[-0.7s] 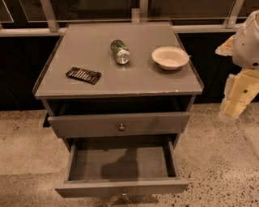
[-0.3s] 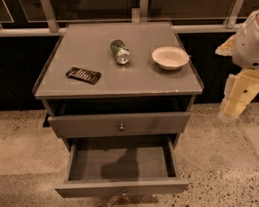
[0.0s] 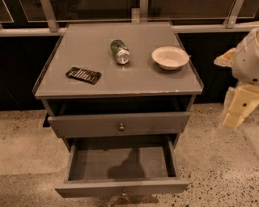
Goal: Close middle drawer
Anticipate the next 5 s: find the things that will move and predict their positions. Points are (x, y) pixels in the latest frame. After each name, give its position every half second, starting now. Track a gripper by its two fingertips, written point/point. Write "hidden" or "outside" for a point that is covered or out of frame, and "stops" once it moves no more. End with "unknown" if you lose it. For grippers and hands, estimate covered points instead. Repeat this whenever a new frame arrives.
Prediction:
robot gripper: (214, 62)/(227, 128) (202, 102)/(213, 168) (192, 136)/(196, 194) (184, 160)/(181, 202) (179, 166)/(175, 189) (178, 173)/(176, 181) (172, 180)/(171, 183) (163, 187)/(163, 190) (155, 195)/(155, 197) (149, 196)/(149, 198) (143, 189)/(143, 191)

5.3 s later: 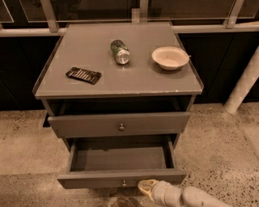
gray wooden drawer with metal knob: (122, 162) (122, 157) (122, 154) (122, 152) (122, 147) (122, 144) stops
robot gripper: (138, 184)/(138, 186) (136, 176)/(135, 178) (138, 172)/(137, 175) (142, 168)/(141, 170) (149, 158)/(146, 160) (151, 153)/(149, 155) (151, 150)/(149, 152) (154, 153)/(151, 155) (160, 161)/(158, 163) (162, 163)/(160, 165) (164, 162)/(158, 166)

